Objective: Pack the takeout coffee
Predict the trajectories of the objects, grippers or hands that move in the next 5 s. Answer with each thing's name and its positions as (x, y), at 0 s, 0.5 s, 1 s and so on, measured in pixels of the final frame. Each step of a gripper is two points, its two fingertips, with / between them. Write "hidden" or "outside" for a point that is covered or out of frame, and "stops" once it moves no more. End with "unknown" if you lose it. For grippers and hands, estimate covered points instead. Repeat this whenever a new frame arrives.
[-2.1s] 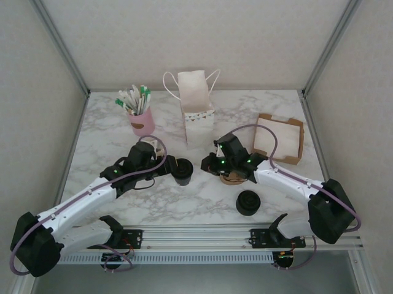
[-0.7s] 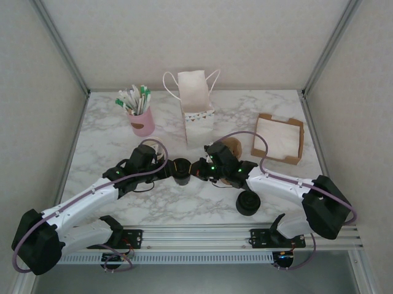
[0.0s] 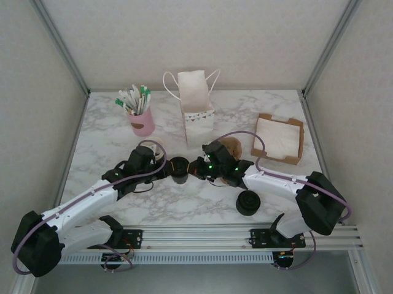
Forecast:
robot's left gripper: (167, 167)/(171, 166) (167, 167)/(171, 166) (167, 167)/(172, 166) (168, 167)/(172, 166) (168, 167)/(172, 166) (168, 167)/(172, 166) (168, 167)/(173, 166) (167, 166)/(172, 165) (167, 166)/(172, 165) (165, 166)/(174, 164) (157, 146)/(174, 142)
robot's right gripper: (188, 171)/(188, 171) (188, 171)/(188, 171) (186, 174)/(186, 174) (186, 173)/(186, 173) (184, 175)/(184, 175) (185, 176)/(185, 176) (185, 176)/(185, 176) (184, 175)/(184, 175) (185, 174)/(185, 174) (186, 168)/(192, 169) (194, 164)/(214, 162)

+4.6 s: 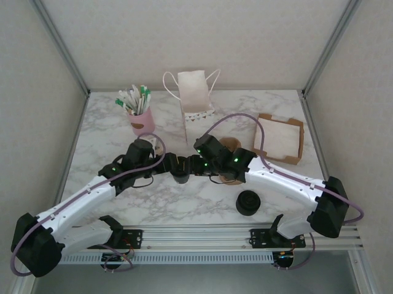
white paper bag with handles: (197, 111) (197, 111) (197, 111) (197, 111) (197, 111) (197, 111) (197, 111) (197, 111) (199, 111) (200, 116) (198, 124)
robot's left gripper: (164, 162)/(175, 159) (155, 146)/(172, 142) (140, 160)/(155, 156) (140, 161)/(157, 155) (140, 150)/(159, 145) (151, 131)/(172, 127) (162, 95)/(176, 91) (178, 104)/(188, 101) (186, 105)/(186, 105) (187, 114)/(187, 114) (185, 126)/(186, 126)
robot's right gripper: (187, 166)/(195, 167) (199, 165)/(220, 163) (234, 178)/(256, 180) (229, 178)/(253, 179) (217, 163)/(242, 164) (217, 146)/(241, 147) (223, 139)/(247, 142) (225, 141)/(249, 144) (226, 144)/(249, 147) (227, 147)/(250, 150) (227, 150)/(250, 154)

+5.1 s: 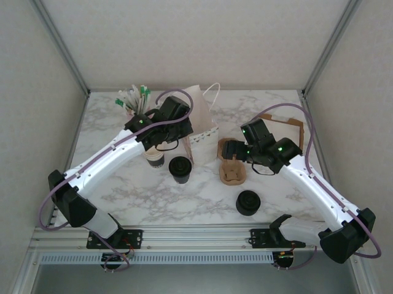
brown pulp cup carrier: (231, 161) (231, 161) (231, 161) (231, 161) (231, 161) (231, 160) (233, 158) (240, 153) (247, 139) (236, 122) (219, 108)
robot's left gripper: (186, 127)/(186, 127) (169, 125)/(188, 117) (145, 145)/(165, 139) (151, 153)/(171, 149) (153, 153)/(172, 149) (153, 153)/(173, 150) (153, 153)/(173, 150) (148, 148)/(168, 144) (143, 143)/(164, 138) (140, 143)/(160, 138) (139, 143)/(159, 138)
robot's right gripper: (227, 151)/(250, 154) (228, 156)/(248, 158) (228, 163)/(240, 164) (225, 161)/(236, 162) (225, 161)/(235, 162) (227, 161)/(235, 161) (230, 158)/(237, 158) (236, 155)/(244, 156) (245, 141)/(253, 141) (233, 123)/(241, 123) (213, 107)/(220, 108)

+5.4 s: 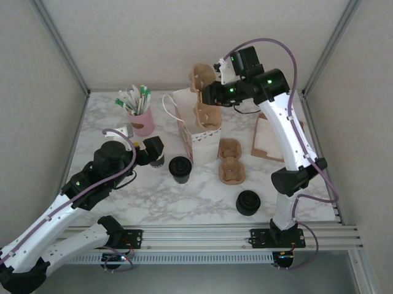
brown pulp cup carrier: (206, 97) (199, 96) (196, 99) (197, 103) (198, 108) (199, 112) (200, 115) (200, 118) (201, 121) (201, 126) (200, 131)
robot's right gripper: (203, 100)/(210, 101) (196, 99)/(202, 99) (193, 100)/(199, 101) (194, 105)/(200, 105) (195, 111)/(202, 110) (196, 115)/(203, 115) (197, 119)/(203, 118) (197, 123)/(203, 122) (197, 125)/(203, 124) (197, 131)/(203, 129) (199, 134)/(204, 132)

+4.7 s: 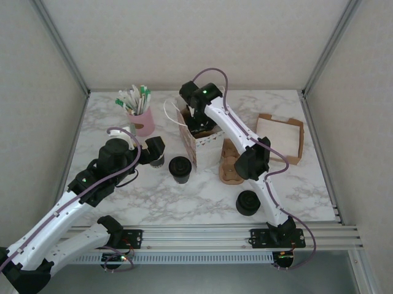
brown pulp cup carrier: (200, 128) (200, 133) (200, 138) stops
robot's left gripper: (140, 144)/(159, 138) (139, 144)/(159, 139) (139, 144)/(158, 139) (139, 144)/(158, 138) (139, 144)/(158, 138) (140, 145)/(160, 139) (142, 146)/(160, 142) (140, 151)/(157, 145) (138, 159)/(153, 149) (140, 158)/(155, 149) (123, 158)/(133, 145)
robot's right gripper: (197, 133)/(202, 132) (199, 138)/(205, 136) (199, 144)/(205, 142) (197, 145)/(208, 142) (194, 130)/(210, 126) (193, 116)/(217, 112) (222, 143)/(246, 139) (236, 152)/(260, 151) (237, 151)/(261, 155) (216, 168)/(236, 168) (174, 177)/(194, 166)

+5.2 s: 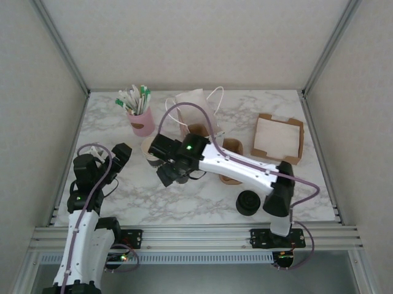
black lidded coffee cup: (181, 170) (181, 170) (181, 170) (181, 170) (181, 170) (181, 170) (180, 170) (180, 170) (177, 171) (171, 168) (169, 163)
robot's left gripper: (119, 161)/(128, 147) (119, 162)/(129, 149) (119, 162)/(130, 149) (119, 162)/(130, 149) (119, 162)/(130, 149) (119, 162)/(130, 149) (119, 162)/(130, 149) (119, 162)/(130, 149) (119, 162)/(130, 149) (117, 155)/(128, 142) (125, 136)/(137, 124)
robot's right gripper: (168, 177)/(187, 166) (168, 171)/(186, 161) (170, 170)/(187, 160) (171, 170)/(188, 161) (172, 171)/(189, 161) (172, 170)/(189, 159) (172, 170)/(188, 160) (173, 170)/(187, 162) (171, 169)/(185, 161) (164, 171)/(179, 162) (172, 156)/(187, 148)

